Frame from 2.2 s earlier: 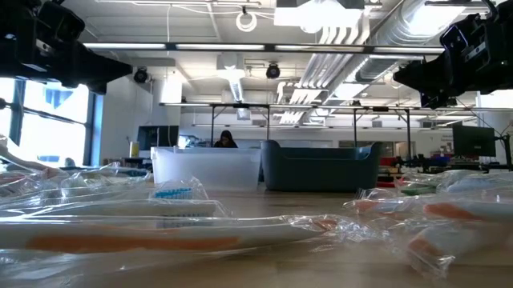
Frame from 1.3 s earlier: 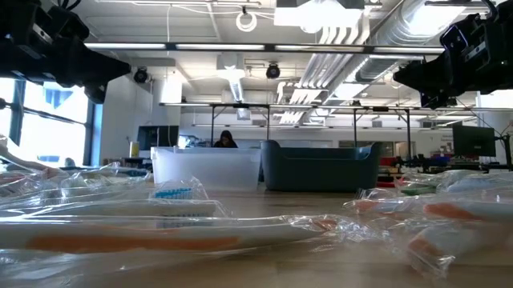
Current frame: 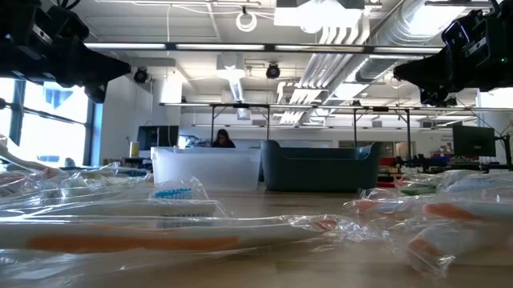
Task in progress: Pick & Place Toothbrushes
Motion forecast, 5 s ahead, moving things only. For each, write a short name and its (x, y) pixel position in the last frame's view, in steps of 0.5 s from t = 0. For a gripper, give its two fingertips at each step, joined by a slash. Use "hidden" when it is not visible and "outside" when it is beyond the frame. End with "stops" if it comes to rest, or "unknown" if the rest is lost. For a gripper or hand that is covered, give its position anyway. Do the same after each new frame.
robot's right gripper: (394, 73)/(394, 73) (394, 73)/(394, 73) (395, 71)/(395, 71) (394, 59)/(394, 60) (387, 64)/(387, 65) (382, 77)/(382, 78) (397, 98)/(397, 98) (405, 118)/(405, 118) (406, 130)/(409, 132) (426, 135)/(432, 136) (440, 162)/(446, 162)

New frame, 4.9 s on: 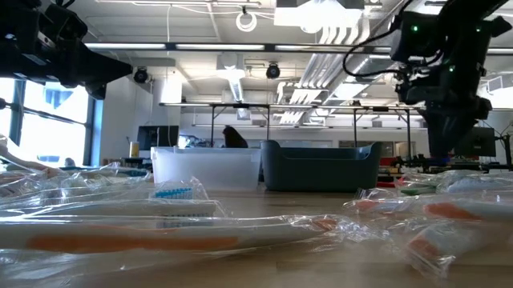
wrapped pale toothbrush: (453, 179) (453, 179) (453, 179) (453, 179) (451, 179) (447, 157) (400, 106) (357, 76) (320, 75) (298, 80) (294, 107)
robot's right gripper: (437, 158)/(443, 159) (437, 171)/(444, 172) (439, 179)/(446, 179) (441, 179)/(442, 179) (441, 179)/(442, 179) (408, 148)/(408, 148) (372, 94)/(372, 94) (338, 61)/(338, 61) (307, 62)/(308, 62) (289, 64)/(289, 64) (280, 94)/(281, 94)

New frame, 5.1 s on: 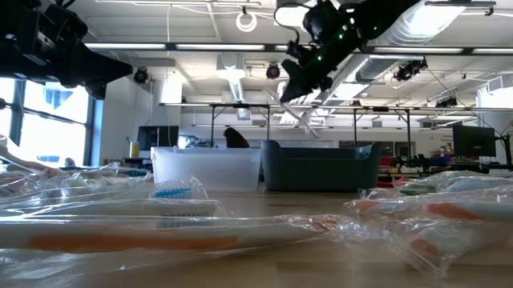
wrapped pale toothbrush: (293, 113) (298, 135) (301, 149) (301, 151) (303, 155) hidden hidden hidden hidden hidden hidden
robot's right gripper: (283, 103)/(283, 103) (288, 127)/(288, 127) (292, 139)/(292, 139) (291, 141)/(292, 141) (294, 146)/(294, 146) (295, 147)/(296, 147) (294, 118)/(296, 118) (314, 85)/(315, 86) (321, 79)/(322, 80) (335, 70)/(335, 70) (351, 92)/(351, 92)

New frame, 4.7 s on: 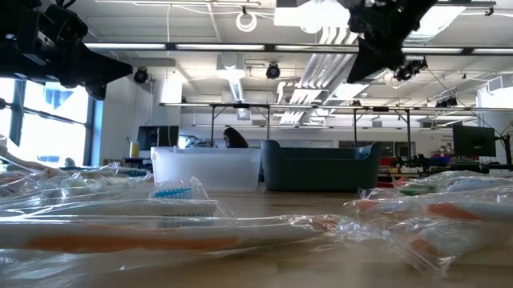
robot's left gripper: (131, 78)/(131, 78) (131, 78)/(131, 78) (131, 78)/(131, 78) (131, 78)/(131, 78) (131, 78)/(131, 78) (132, 77)/(131, 77) (134, 47)/(134, 46) (137, 70)/(137, 69) (133, 57)/(133, 57) (124, 103)/(124, 102) (122, 127)/(121, 125)

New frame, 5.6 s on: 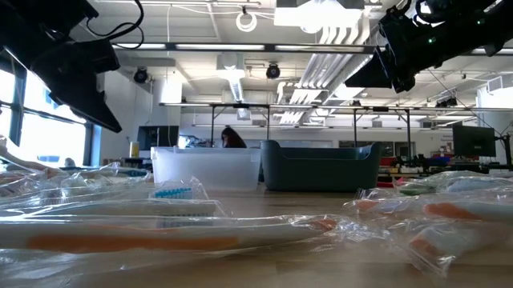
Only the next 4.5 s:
wrapped teal and white toothbrush: (96, 172) (96, 172) (96, 172) (94, 172) (93, 169) (93, 151) (104, 113) (112, 79) (87, 82) (92, 119)
wrapped blue and white toothbrush: (84, 177) (84, 177) (84, 177) (83, 177) (83, 174) (85, 159) (98, 133) (100, 106) (66, 109) (66, 133)
robot's left gripper: (119, 131)/(117, 127) (114, 148)/(111, 146) (106, 165)/(102, 165) (98, 176)/(95, 178) (99, 177)/(96, 177) (99, 175)/(99, 175) (130, 114)/(129, 113) (140, 76)/(141, 75) (110, 92)/(111, 90) (120, 129)/(121, 128)

